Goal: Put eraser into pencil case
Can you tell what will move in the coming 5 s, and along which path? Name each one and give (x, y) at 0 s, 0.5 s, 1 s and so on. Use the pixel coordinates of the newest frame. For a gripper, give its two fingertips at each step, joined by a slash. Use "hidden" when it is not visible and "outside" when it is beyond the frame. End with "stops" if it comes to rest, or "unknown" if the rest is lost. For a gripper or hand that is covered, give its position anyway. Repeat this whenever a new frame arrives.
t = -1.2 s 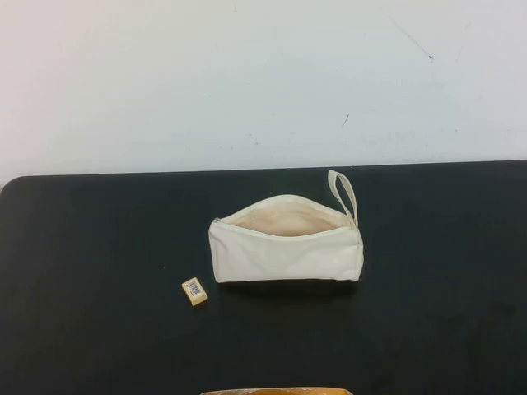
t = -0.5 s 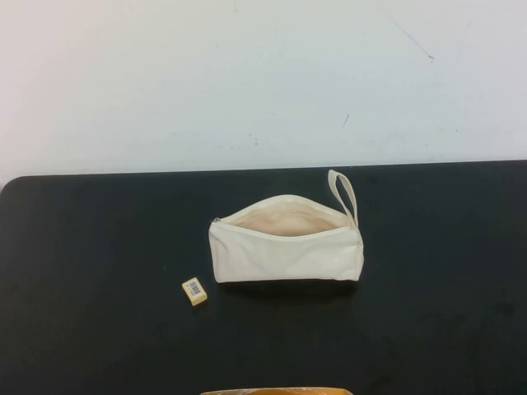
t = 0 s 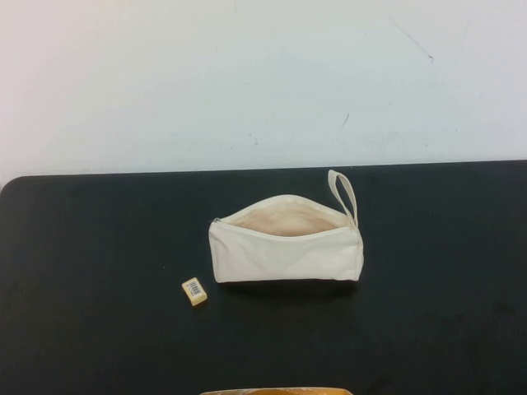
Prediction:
small yellow eraser with barcode: (194, 291) (194, 291) (194, 291) (194, 291) (194, 291) (194, 291) (194, 291) hidden hidden hidden (212, 268)
robot's left gripper: outside outside outside outside outside (112, 277)/(112, 277) (153, 273)/(153, 273) (188, 282)/(209, 304) (195, 275)/(217, 301) (199, 299)/(211, 313) (204, 262)/(218, 274)

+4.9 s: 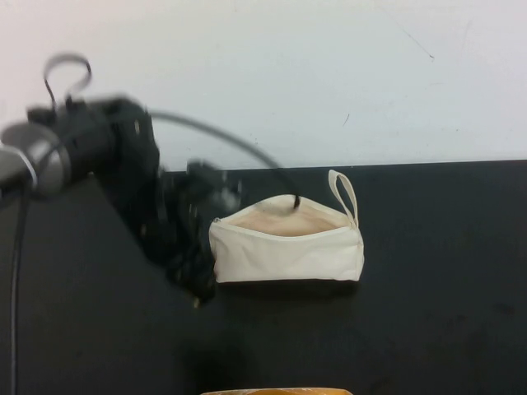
small yellow eraser with barcode: (197, 293) (274, 169) hidden hidden hidden hidden hidden hidden hidden hidden hidden
robot's left gripper: (193, 290)/(206, 303) (271, 163)/(288, 169) (255, 163)/(260, 168) outside outside outside outside outside stops

